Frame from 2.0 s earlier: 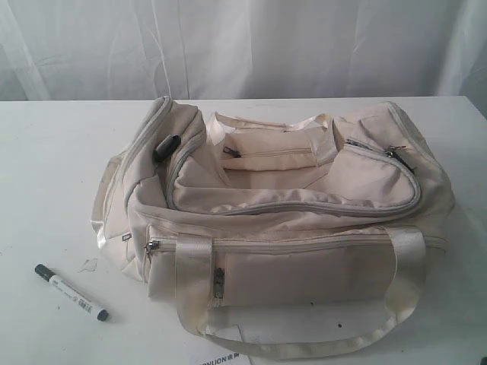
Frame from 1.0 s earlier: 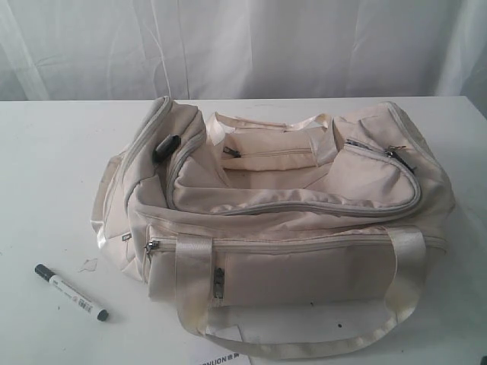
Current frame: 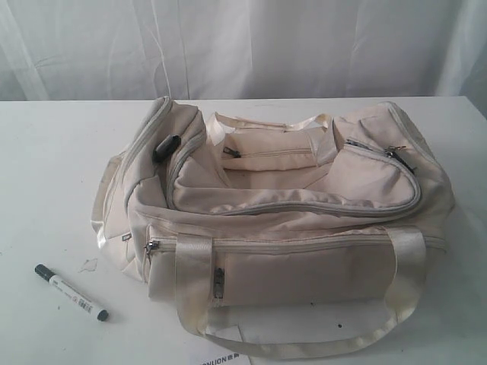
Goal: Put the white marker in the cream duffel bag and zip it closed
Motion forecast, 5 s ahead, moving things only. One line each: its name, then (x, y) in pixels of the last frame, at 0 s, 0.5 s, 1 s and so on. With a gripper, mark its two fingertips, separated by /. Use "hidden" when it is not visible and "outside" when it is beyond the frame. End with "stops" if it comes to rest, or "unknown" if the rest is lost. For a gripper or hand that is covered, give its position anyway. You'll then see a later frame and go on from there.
robot's left gripper: outside outside outside outside outside outside outside (191, 73)/(226, 80) (310, 55)/(351, 66) (337, 81)/(377, 93) (338, 70)/(374, 79)
robot's right gripper: outside outside outside outside outside (474, 178)/(474, 178) (468, 143)/(468, 143) (457, 122)/outside (425, 109)/(463, 116) (380, 135)/(410, 141) (375, 129)/(404, 137)

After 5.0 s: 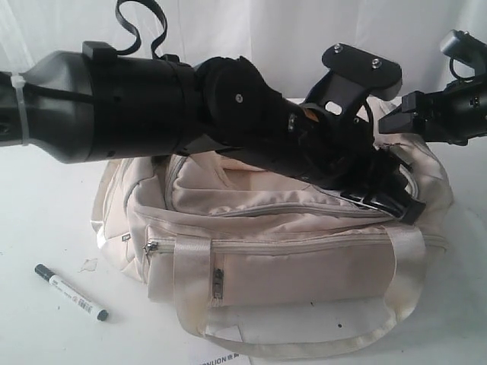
robot's left gripper: (338, 70)/(374, 79) (344, 71)/(379, 80) (352, 40)/(386, 54) (325, 40)/(360, 52) (327, 74)/(361, 85) (327, 70)/(361, 81) (334, 47)/(370, 57) (334, 35)/(371, 46) (350, 46)/(383, 66) (355, 37)/(387, 60) (353, 44)/(384, 67)
robot's right gripper: (375, 129)/(404, 137) (369, 123)/(397, 133) (357, 124)/(384, 134) (357, 123)/(383, 133) (354, 128)/(380, 136) (382, 122)/(406, 132) (385, 138)/(409, 146) (391, 140)/(408, 146) stops

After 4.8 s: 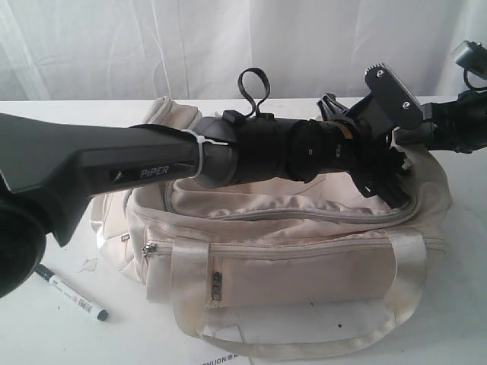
robot's left gripper: (353, 43)/(384, 66) (362, 57)/(379, 70) (369, 67)/(372, 69) (375, 44)/(378, 47) (385, 63)/(388, 66) (432, 108)/(435, 112) (385, 155)/(386, 159) (285, 169)/(287, 173) (289, 153)/(291, 157) (290, 148)/(292, 152) (259, 126)/(261, 129)
robot's right gripper: (392, 140)/(409, 145) (391, 136)/(408, 142) (391, 136)/(408, 142) (391, 135)/(408, 141) (396, 135)/(399, 136) (393, 128)/(396, 129) (393, 128)/(395, 129) (391, 128)/(394, 129) (386, 131)/(404, 137) (428, 102)/(448, 92) (414, 223)/(425, 178)

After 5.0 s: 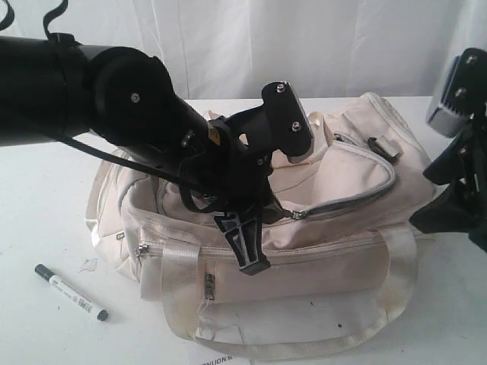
robot's left gripper: (259, 126)/(261, 129) (266, 127)/(268, 130) (267, 128)/(270, 130) (269, 128)/(271, 130) (268, 131)/(270, 134) (191, 129)/(193, 131) (112, 118)/(114, 121) (57, 96)/(59, 99) (68, 77)/(71, 79) (91, 67)/(94, 69) (119, 85)/(122, 87)
robot's right gripper: (414, 223)/(425, 178) (381, 225)/(386, 171) (364, 239)/(365, 183) (348, 236)/(347, 192) (347, 215)/(347, 213) (346, 212)/(346, 209) (346, 211)/(346, 208) (347, 210)/(347, 207) (348, 210)/(348, 208) (343, 211)/(344, 204) (313, 211)/(323, 168)

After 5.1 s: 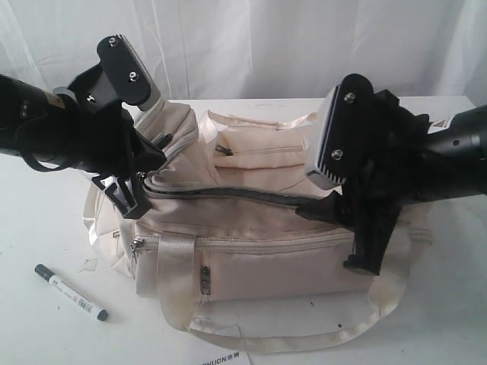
robot's left gripper: (119, 85)/(122, 87) (120, 85)/(122, 87) (120, 86)/(122, 88) (120, 86)/(122, 88) (118, 76)/(121, 78) (114, 60)/(116, 63) (114, 17)/(117, 19) (113, 25)/(140, 45) (102, 95)/(122, 114) (123, 127)/(139, 150) (150, 98)/(170, 139)
robot's right gripper: (301, 214)/(310, 169) (258, 232)/(264, 186) (228, 215)/(234, 172) (221, 214)/(224, 188) (222, 204)/(222, 202) (221, 207)/(222, 205) (221, 209)/(221, 207) (225, 213)/(225, 211) (225, 224)/(226, 220) (225, 203)/(225, 201) (223, 173)/(223, 172)

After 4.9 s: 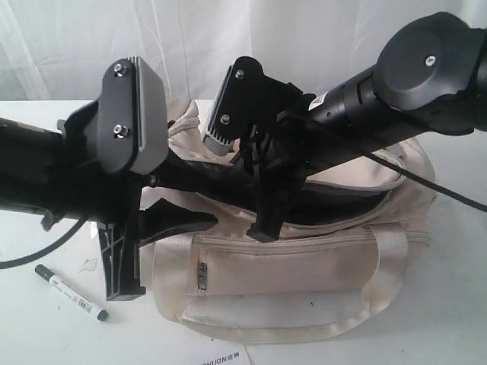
cream duffel bag: (263, 211) (263, 211) (263, 211) (263, 211) (263, 210) (265, 208) (266, 202) (267, 195) stops
robot's left gripper: (147, 100)/(167, 139) (154, 99)/(170, 141) (163, 110)/(176, 150) (185, 119)/(194, 150) (186, 148)/(189, 159) (187, 155)/(189, 161) (187, 152)/(188, 158) (187, 153)/(189, 159) (187, 153)/(189, 159) (190, 159)/(191, 165) (182, 128)/(194, 169)
robot's right gripper: (223, 182)/(224, 180) (244, 166)/(245, 165) (247, 170)/(248, 169) (248, 170)/(248, 169) (247, 165)/(247, 164) (261, 100)/(261, 99) (257, 67)/(257, 66) (256, 39)/(256, 38) (269, 36)/(269, 35) (270, 38)/(270, 37) (263, 46)/(277, 18)

